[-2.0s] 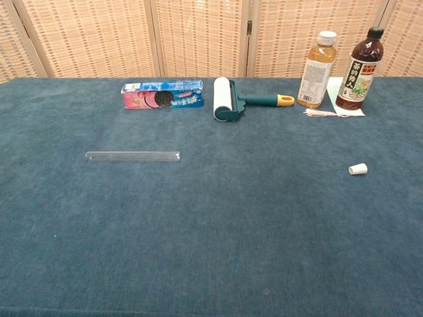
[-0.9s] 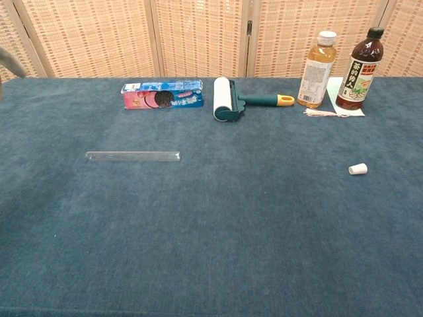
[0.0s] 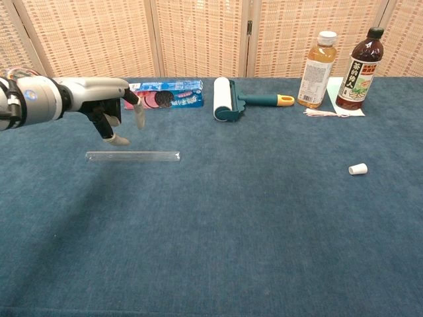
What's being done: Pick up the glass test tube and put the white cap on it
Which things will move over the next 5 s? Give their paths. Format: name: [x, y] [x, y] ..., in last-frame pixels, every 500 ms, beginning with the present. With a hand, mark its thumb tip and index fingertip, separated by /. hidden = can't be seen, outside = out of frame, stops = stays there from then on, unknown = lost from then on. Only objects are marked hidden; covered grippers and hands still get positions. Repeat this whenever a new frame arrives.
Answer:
glass test tube: [133, 157] [133, 157] [133, 157] [133, 157] [132, 157] [133, 149] [116, 126] [99, 114] [89, 125] [88, 135] [88, 140]
left robot hand: [128, 143]/[141, 127] [132, 155]/[141, 143] [138, 159]/[143, 149] [140, 161]/[144, 151] [141, 163]/[143, 153] [139, 154]/[143, 144] [120, 131]/[124, 120] [102, 120]/[107, 108] [92, 132]/[96, 119] [91, 142]/[96, 129] [91, 146]/[96, 134]
right robot hand: outside outside outside outside outside outside outside outside [416, 143]/[385, 156] [391, 151]/[363, 164] [389, 151]/[359, 166]

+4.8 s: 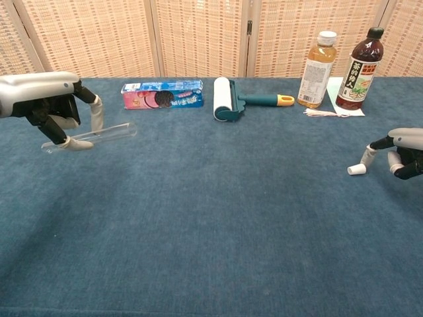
glass test tube: [89, 139] [86, 142] [88, 143] [89, 143] [89, 147] [88, 152] [87, 154] [85, 154] [88, 147] [99, 129] [143, 104]
white cap: [357, 170] [347, 170] [344, 170] [344, 170] [344, 170] [344, 170] [344, 170] [344, 170] [342, 164] [336, 141] [306, 64]
left robot hand: [92, 145]/[97, 133] [89, 148]/[94, 136] [90, 149]/[95, 137] [92, 150]/[97, 138] [92, 154]/[97, 141] [91, 158]/[96, 146] [90, 160]/[95, 148] [88, 160]/[93, 148] [91, 153]/[95, 141] [102, 135]/[106, 122] [146, 109]/[147, 98]
right robot hand: [392, 153]/[364, 167] [384, 148]/[353, 164] [389, 131]/[357, 143] [383, 140]/[356, 128] [371, 164]/[351, 138] [361, 175]/[347, 155] [351, 175]/[343, 161] [348, 174]/[341, 163] [345, 166]/[339, 157] [339, 140]/[333, 132] [312, 64]/[305, 54]

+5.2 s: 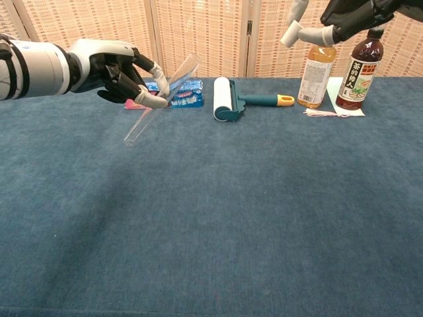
glass test tube: [162, 100] [182, 98] [188, 97] [196, 96] [200, 98] [201, 100] [200, 102] [198, 101] [191, 102] [154, 128] [158, 152]
white cap: [291, 34] [264, 29] [249, 33] [243, 36] [239, 39] [236, 43] [233, 46] [236, 49] [234, 59] [203, 118] [207, 160]
left robot hand: [166, 104]/[165, 93] [186, 102]/[184, 92] [193, 101]/[190, 91] [200, 101]/[197, 91] [204, 100]/[202, 91] [207, 101]/[205, 92] [206, 101]/[204, 92] [204, 102]/[202, 92] [198, 105]/[196, 96] [162, 134]/[164, 122] [165, 160]/[169, 149]
right robot hand: [299, 34]/[291, 23] [272, 30]/[264, 18] [256, 34]/[248, 23] [250, 37]/[243, 26] [245, 40]/[239, 29] [242, 43]/[236, 33] [239, 48]/[233, 36] [242, 50]/[235, 40] [247, 71]/[240, 40] [305, 41]/[301, 8] [343, 40]/[339, 7]

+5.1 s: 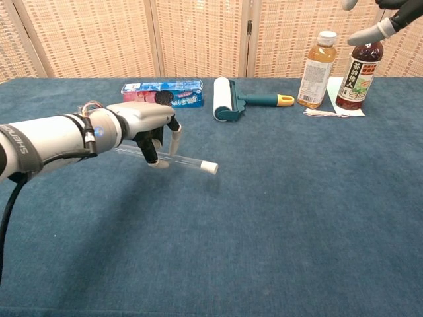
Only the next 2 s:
glass test tube: [161, 157] [163, 168] stops
white cap: [210, 167] [210, 178] stops
left robot hand: [167, 165]/[172, 155] [169, 174]/[174, 164] [166, 160]/[178, 151] [76, 85]/[91, 71] outside
right robot hand: [350, 41]/[346, 8] [358, 45]/[356, 13] [372, 42]/[371, 9] outside outside

